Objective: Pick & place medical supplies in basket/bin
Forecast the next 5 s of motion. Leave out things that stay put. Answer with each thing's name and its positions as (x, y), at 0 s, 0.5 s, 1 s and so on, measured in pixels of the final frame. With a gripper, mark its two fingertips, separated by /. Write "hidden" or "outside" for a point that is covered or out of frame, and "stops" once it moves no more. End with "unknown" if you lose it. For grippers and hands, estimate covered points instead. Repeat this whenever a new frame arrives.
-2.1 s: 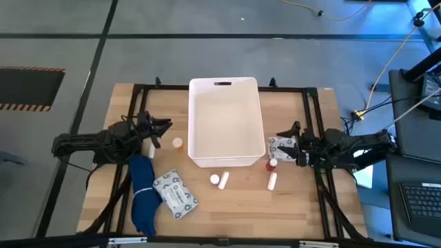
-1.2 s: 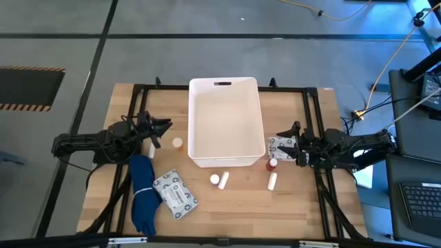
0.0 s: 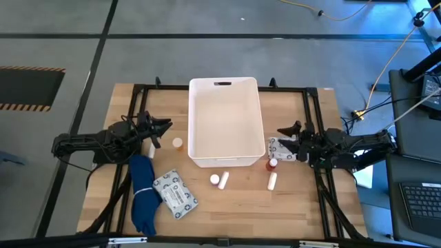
robot's right gripper: (278, 139)/(278, 129) (281, 121)/(285, 112) (279, 162)/(281, 151) (278, 171)/(279, 159) (278, 174)/(279, 161) (274, 170)/(278, 157) (275, 169)/(279, 157) (272, 167)/(276, 156) (271, 168)/(275, 157) (271, 169)/(275, 159) (272, 172)/(273, 167)

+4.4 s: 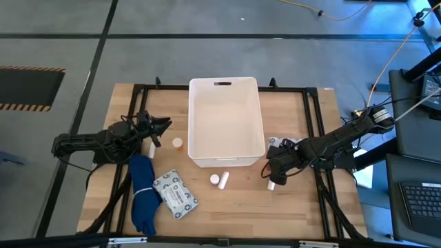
red bottle with white cap: (271, 165) (271, 167) (271, 168) (246, 125) (216, 93) (209, 108) hidden hidden hidden (206, 110) (204, 113)
robot's right gripper: (271, 169)/(275, 158) (272, 168)/(274, 163) (274, 172)/(275, 166) (254, 122)/(255, 114) (218, 96)/(219, 90) (212, 112)/(213, 107) (213, 109)/(216, 105) (213, 109)/(216, 105) (211, 111)/(215, 105) (212, 109)/(217, 103) (218, 112)/(221, 103)

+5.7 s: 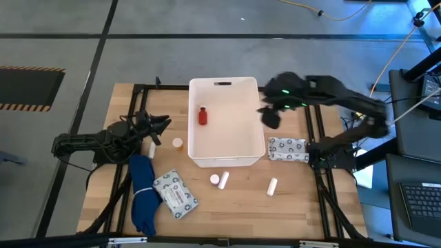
robot's left gripper: (170, 116)/(172, 120) (172, 116)/(173, 123) (178, 120)/(180, 130) (180, 129)/(183, 137) (180, 132)/(183, 140) (179, 132)/(184, 141) (179, 132)/(184, 142) (177, 135)/(180, 147) stops
robot's right gripper: (260, 110)/(265, 101) (286, 108)/(292, 103) stops

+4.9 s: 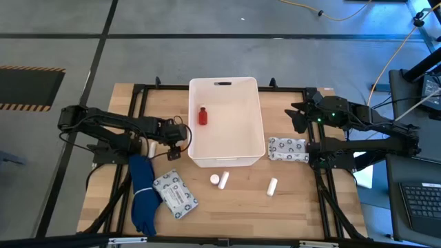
orange pill bottle with white cap: (178, 144) (178, 144) (178, 144) hidden (182, 117) (208, 102) (219, 108) hidden hidden hidden hidden
robot's left gripper: (179, 137)/(181, 149) (179, 139)/(181, 148) (179, 140)/(181, 148) (175, 133)/(176, 142) (179, 109)/(182, 119) (208, 92)/(210, 103) (221, 105)/(219, 114) (219, 109)/(217, 117) (216, 107)/(216, 116) (218, 102)/(218, 111) (229, 99)/(227, 110)

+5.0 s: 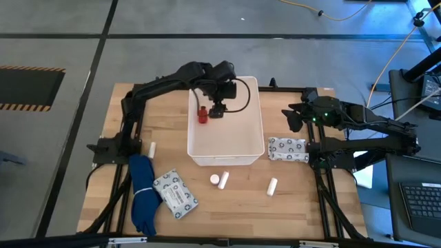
robot's left gripper: (229, 99)/(227, 110) (233, 147)/(231, 161) (230, 190)/(235, 202) (223, 179)/(231, 188) (217, 172)/(227, 179) (218, 169)/(228, 174) (214, 171)/(223, 176) (208, 175)/(220, 180) (212, 174)/(224, 179) (212, 175)/(223, 180) (211, 178)/(220, 182)

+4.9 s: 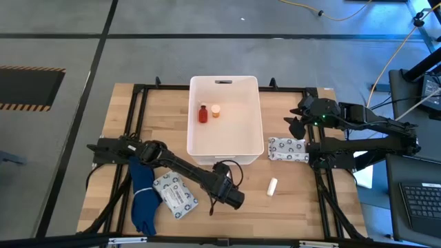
robot's left gripper: (211, 178)/(220, 182) (211, 179)/(218, 183) (222, 183)/(227, 190) (223, 118)/(228, 126) (231, 103)/(233, 110) (231, 106)/(231, 113) (232, 103)/(232, 110) (231, 102)/(232, 108) (226, 106)/(227, 112) stops

